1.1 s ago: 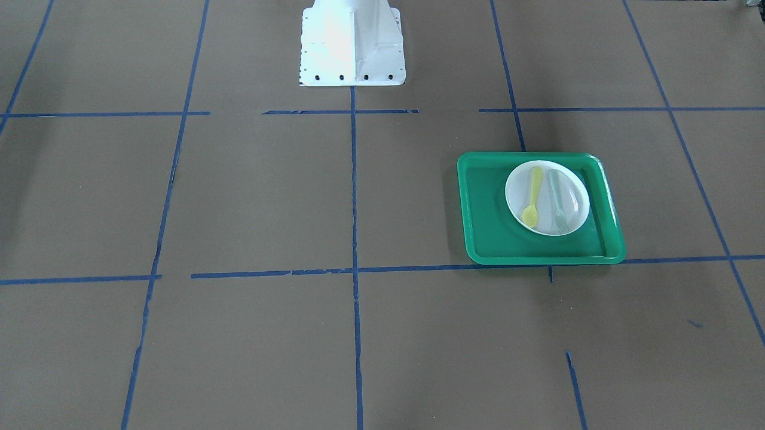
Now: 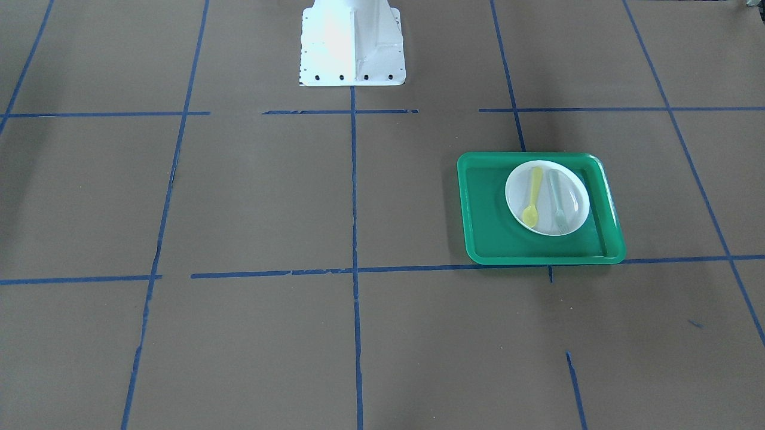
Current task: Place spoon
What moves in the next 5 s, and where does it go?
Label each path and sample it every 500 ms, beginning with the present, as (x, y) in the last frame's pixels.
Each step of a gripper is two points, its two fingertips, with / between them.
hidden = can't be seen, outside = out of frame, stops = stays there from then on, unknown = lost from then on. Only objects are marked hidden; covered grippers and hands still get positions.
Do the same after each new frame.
yellow plastic spoon: (533, 199) (533, 199) (533, 199) (533, 199) (533, 199) (533, 199) (533, 199) (533, 199) (531, 195) (530, 192) (510, 196)
robot's left gripper: outside outside/(733, 151) (668, 194)/(624, 181) (582, 208)/(543, 196) (554, 211)/(520, 199) (550, 213)/(518, 201) (547, 212)/(520, 203) (537, 210)/(527, 206) (535, 208)/(529, 206) (532, 201)/(526, 200) (511, 201)/(504, 201)

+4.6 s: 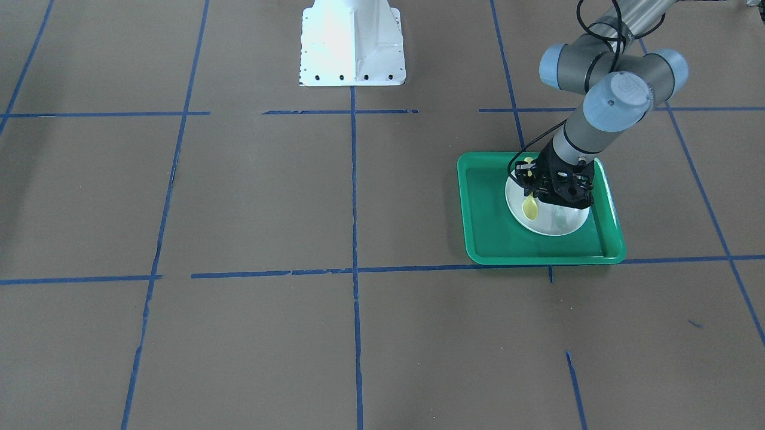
yellow plastic spoon: (530, 191) (507, 197) (490, 201) stops
robot's left gripper: (531, 199)/(525, 198) (506, 203)/(500, 203) (491, 208)/(484, 208) (488, 208)/(482, 208) (507, 213)/(479, 211) (609, 223)/(574, 222) outside/(764, 192) outside outside outside outside

